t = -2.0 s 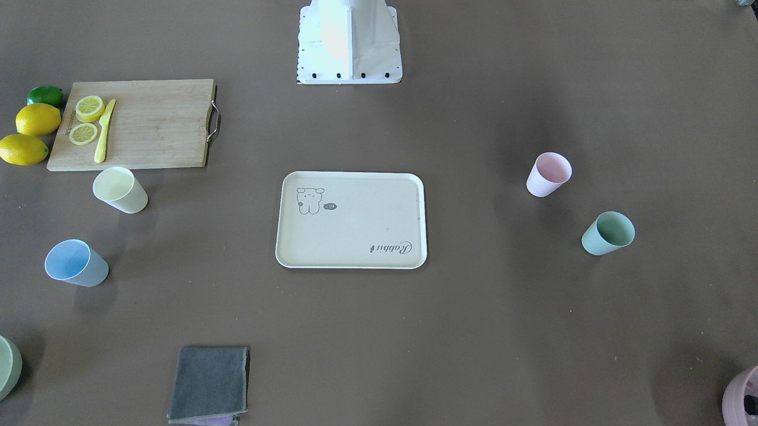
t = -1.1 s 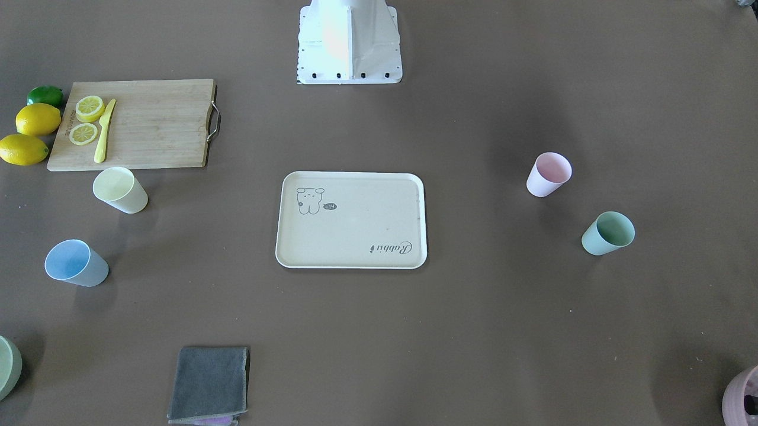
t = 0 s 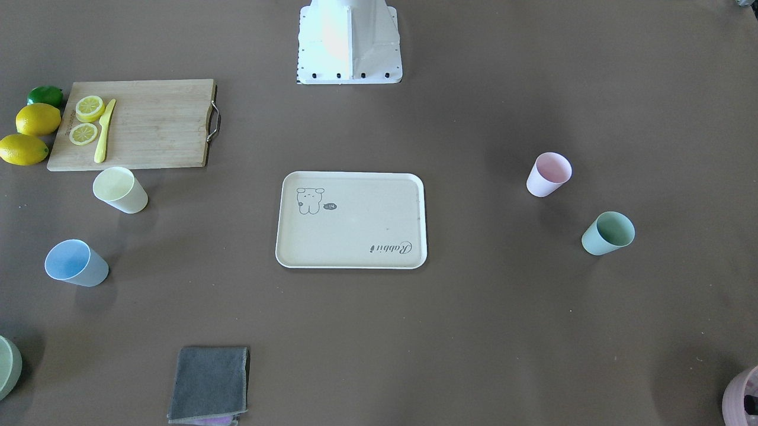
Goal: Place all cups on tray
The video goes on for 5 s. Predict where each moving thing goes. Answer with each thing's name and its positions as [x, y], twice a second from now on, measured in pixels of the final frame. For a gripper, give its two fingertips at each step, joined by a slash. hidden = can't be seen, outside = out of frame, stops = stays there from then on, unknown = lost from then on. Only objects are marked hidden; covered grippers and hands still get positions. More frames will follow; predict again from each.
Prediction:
green cup: [608, 233] [608, 233] [608, 233] [606, 233] [603, 232] [600, 232] [537, 232] [470, 233] [410, 233] stops
robot's left gripper: outside outside [722, 213]/[680, 202] [670, 238]/[630, 229] [646, 242]/[616, 234] [621, 237]/[620, 237] [577, 237]/[576, 237] [473, 229]/[472, 229] [429, 233]/[428, 233] [423, 239]/[422, 239] [437, 240]/[415, 238]
robot's right gripper: outside outside [4, 197]/outside [38, 205]/outside [39, 205]/outside [39, 205]/outside [37, 209]/outside [35, 216]/outside [35, 217]/outside [36, 216]/outside [48, 212]/outside

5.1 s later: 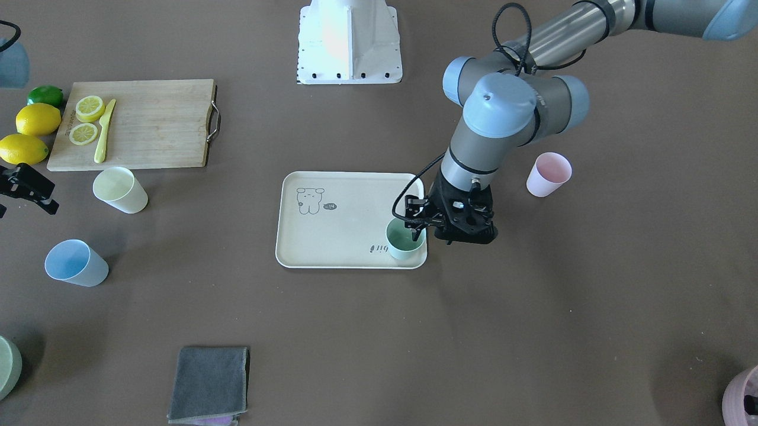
cream cup: [120, 189] [122, 189] [125, 189] [128, 189] [187, 184] [252, 178] [285, 176] [300, 176] stops
robot's left gripper: [447, 242]/[418, 239] [536, 259]/[488, 250] [548, 261]/[499, 251] [559, 264]/[510, 255] [630, 270]/[578, 259] [660, 271]/[608, 258] [661, 271]/[608, 258] [659, 270]/[607, 258] [654, 269]/[603, 256] [632, 238]/[584, 229] [603, 193]/[563, 186]
robot's right gripper: [55, 210]/[6, 213] [107, 198]/[63, 198] [109, 188]/[76, 189] [109, 190]/[107, 190] [155, 196]/[154, 196] [239, 181]/[238, 181] [273, 172]/[272, 172] [295, 176]/[278, 176] [294, 184]/[272, 183] [252, 204]/[206, 202] [99, 225]/[42, 230]

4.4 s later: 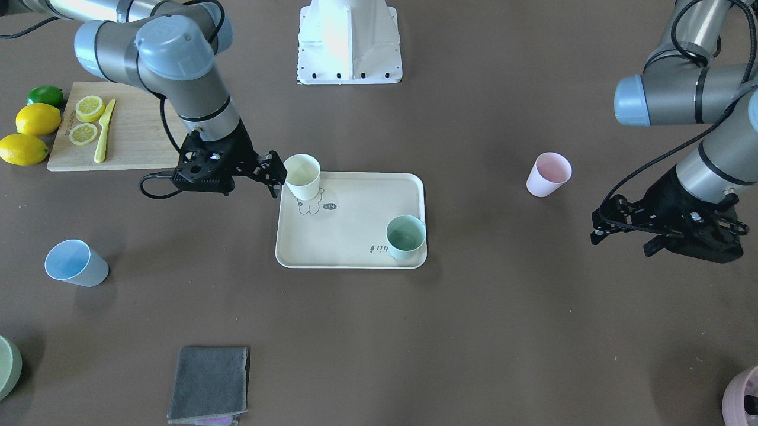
pink cup: [548, 174] [548, 174] [548, 174] [537, 174] [506, 176] [463, 180] [421, 183] [400, 185] stops
blue cup: [76, 263] [76, 263] [76, 263] [76, 263] [76, 263] [76, 263] [76, 263] [77, 261] [80, 258] [83, 254] [141, 261]
robot's left gripper: [644, 252]/[594, 240] [608, 202]/[566, 194] [596, 178]/[559, 169] [571, 177]/[558, 174] [507, 180]/[506, 179] [431, 176]/[430, 176] [415, 186]/[414, 186] [446, 186]/[409, 180] [527, 207]/[480, 197] [539, 211]/[492, 200] [562, 215]/[515, 204]
robot's right gripper: [272, 196]/[229, 194] [147, 224]/[92, 226] [10, 219]/outside outside outside outside outside [18, 249]/outside [68, 251]/[25, 254] [67, 255]/[60, 255] [118, 262]/[116, 262]

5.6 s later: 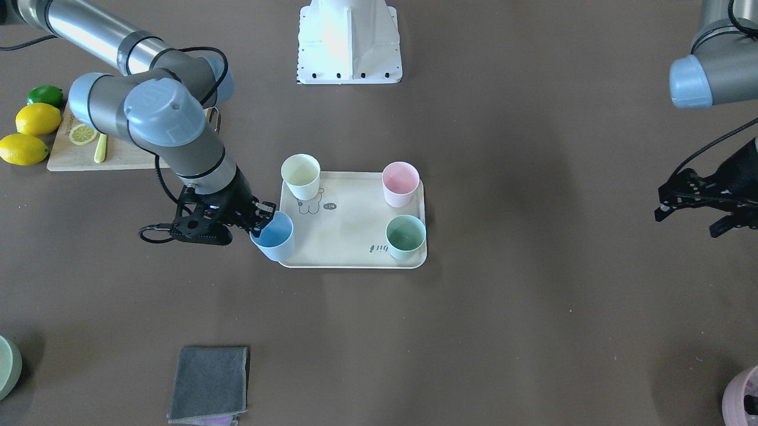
blue cup: [272, 235] [294, 235] stops
robot's left gripper: [707, 232]/[655, 217] [733, 232]/[681, 217] [756, 225]/[703, 213] outside outside outside outside outside stops
robot's right gripper: [255, 235]/[253, 235] [293, 233]/[275, 231] [272, 240]/[226, 237] [115, 257]/[59, 262] outside outside outside outside outside stops

